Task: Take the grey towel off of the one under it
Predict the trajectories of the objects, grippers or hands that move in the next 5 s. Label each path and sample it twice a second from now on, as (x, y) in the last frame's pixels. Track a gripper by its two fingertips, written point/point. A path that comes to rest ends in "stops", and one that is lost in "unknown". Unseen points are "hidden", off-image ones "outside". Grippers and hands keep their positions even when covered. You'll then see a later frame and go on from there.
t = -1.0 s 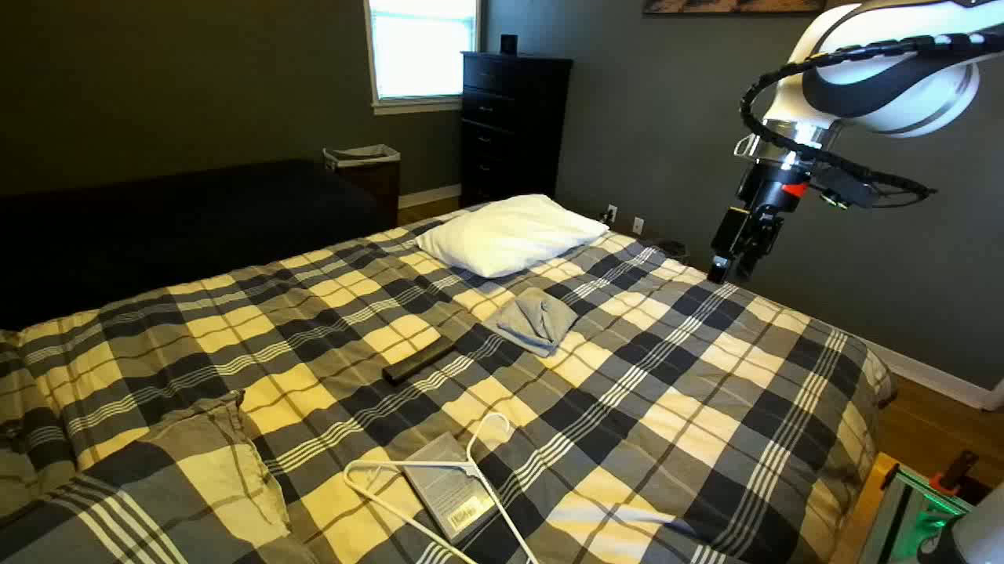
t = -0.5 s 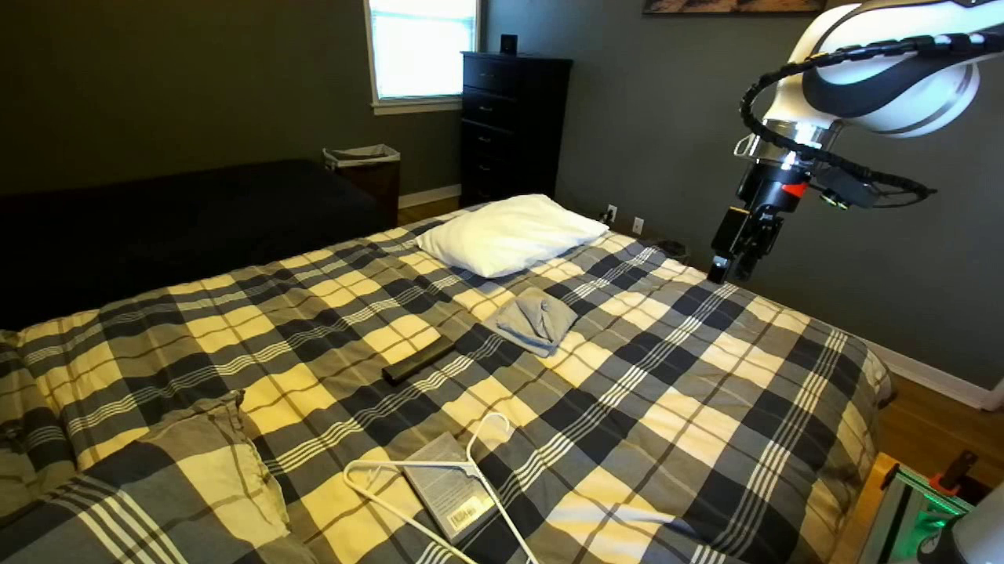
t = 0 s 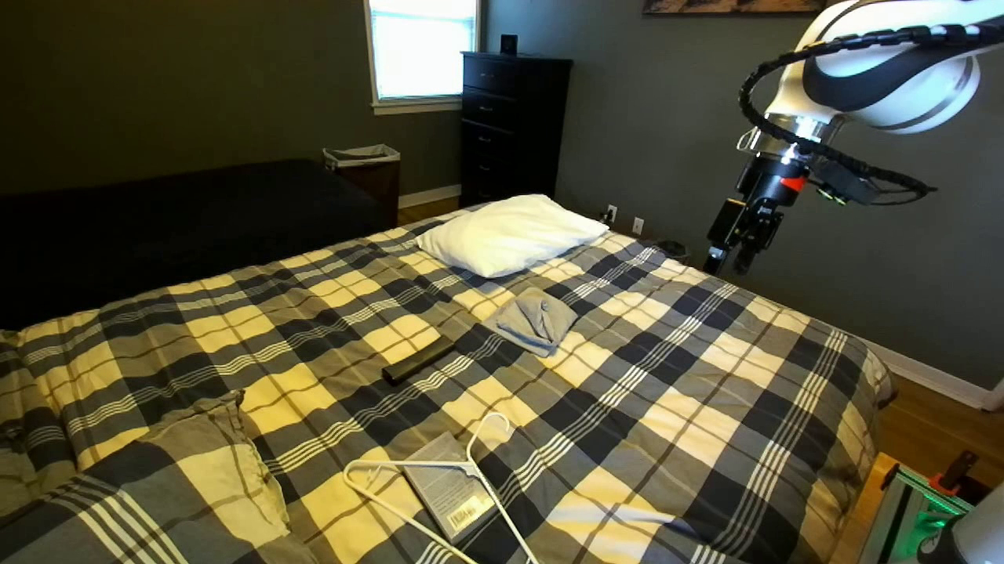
gripper: (737, 273)/(712, 274) (692, 228)/(661, 220) (643, 244)/(608, 240) (638, 244)/(603, 240) (609, 252)/(573, 257) (592, 285)/(558, 290) (582, 278)/(550, 283) (576, 266)/(546, 271) (573, 269)/(543, 275) (571, 283)/(542, 289) (564, 284)/(535, 290)

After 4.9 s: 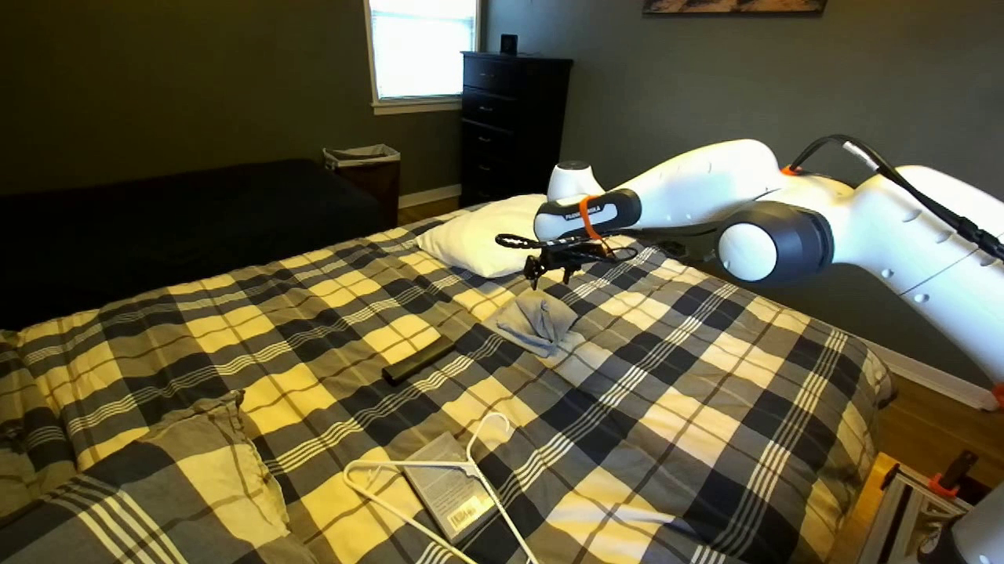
grey towel: (538, 318) (538, 318) (538, 318) (539, 318) (543, 306) (556, 289) (569, 281) (608, 279) (627, 279) (633, 289) (634, 290)
gripper: (565, 283)/(536, 289) (562, 295)/(533, 301) (556, 303)/(536, 308) (543, 309)/(539, 310) (546, 281)/(545, 281) (585, 248)/(584, 247) (598, 246)/(597, 245) (635, 236)/(634, 235) (651, 230)/(651, 229) (667, 232)/(655, 221) (645, 238)/(620, 224)

